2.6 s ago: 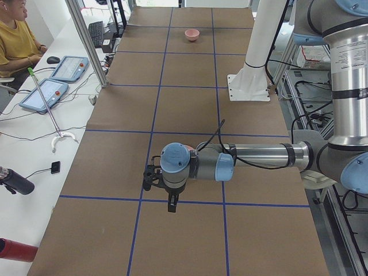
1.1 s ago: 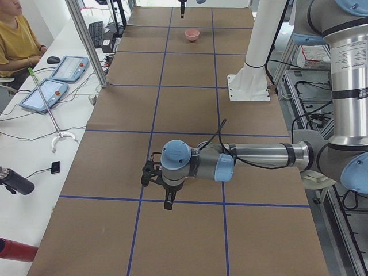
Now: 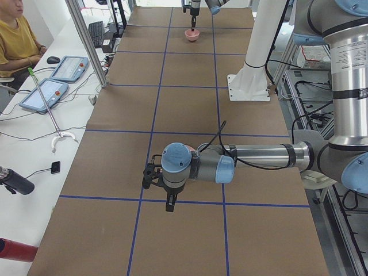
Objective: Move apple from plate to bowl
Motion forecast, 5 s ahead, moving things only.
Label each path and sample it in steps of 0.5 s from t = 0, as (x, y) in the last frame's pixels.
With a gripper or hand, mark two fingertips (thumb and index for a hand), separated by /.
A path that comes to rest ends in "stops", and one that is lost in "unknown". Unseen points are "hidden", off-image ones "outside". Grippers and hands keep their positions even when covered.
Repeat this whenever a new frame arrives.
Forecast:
small pink bowl: (192, 35) (186, 35) (182, 47) (179, 61) (178, 72) (180, 76) (181, 79) (183, 82) stops
robot's left gripper: (171, 207)/(175, 186) (171, 207)/(175, 186) (172, 206)/(177, 184) (173, 206)/(177, 184) (173, 206)/(177, 184) (174, 206)/(178, 185) (173, 206)/(177, 185) (157, 192)/(164, 172) (153, 176)/(163, 158) (159, 167)/(166, 151) (163, 166)/(169, 152)
robot's right gripper: (192, 33)/(192, 32) (187, 32)/(187, 32) (178, 38)/(178, 38) (176, 56)/(176, 56) (181, 71)/(181, 71) (185, 77)/(185, 77) (182, 78)/(185, 73) (170, 63)/(174, 58) (163, 44)/(164, 38) (168, 24)/(167, 19) (180, 11)/(177, 6)

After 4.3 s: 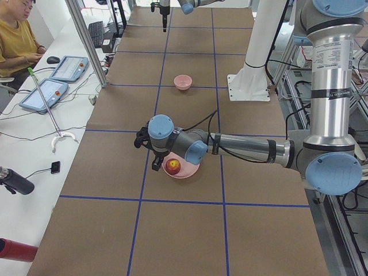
red and yellow apple: (173, 166) (173, 166) (173, 166) (173, 166) (174, 167) (174, 166) (174, 164) (174, 152) (173, 131) (174, 114) (177, 97)
hand on the left: (41, 54)/(44, 56) (41, 53)/(44, 55) (41, 54)/(44, 55) (40, 55)/(43, 57) (41, 54)/(44, 55) (39, 51)/(43, 52) (38, 47)/(41, 49) (36, 46)/(40, 48) (35, 45)/(39, 47) (34, 39)/(39, 40) (32, 37)/(38, 38)
hand on the right: (42, 52)/(45, 52) (42, 51)/(45, 52) (42, 51)/(45, 52) (41, 52)/(45, 52) (42, 52)/(45, 52) (40, 49)/(44, 50) (38, 44)/(43, 47) (37, 42)/(41, 45) (36, 41)/(41, 45) (35, 38)/(41, 43) (35, 37)/(40, 41)
robot's left gripper: (158, 167)/(166, 150) (160, 167)/(167, 152) (165, 167)/(172, 153) (167, 170)/(175, 157) (169, 175)/(176, 161) (170, 175)/(177, 161) (171, 173)/(178, 162) (172, 157)/(178, 145) (172, 139)/(176, 127) (174, 119)/(177, 108) (181, 98)/(182, 88)
robot's right gripper: (165, 34)/(165, 28) (175, 16)/(173, 10) (181, 10)/(179, 5) stops

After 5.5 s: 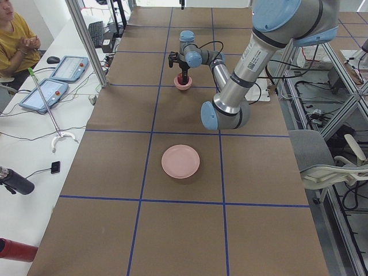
hand on the left: (30, 38)/(36, 37) (33, 42)/(39, 42) (36, 45)/(41, 46) (39, 49)/(44, 50) stops
hand on the right: (35, 37)/(39, 40) (37, 41)/(41, 44) (38, 45)/(43, 48) (40, 49)/(45, 51) stops
robot's left gripper: (184, 85)/(184, 77) (186, 85)/(186, 77) (186, 85)/(186, 76) (186, 83)/(186, 74) (184, 92)/(186, 82) (174, 116)/(179, 105) (165, 156)/(172, 142) (174, 196)/(181, 177) (171, 213)/(178, 192) (165, 208)/(171, 186) (162, 205)/(169, 183)

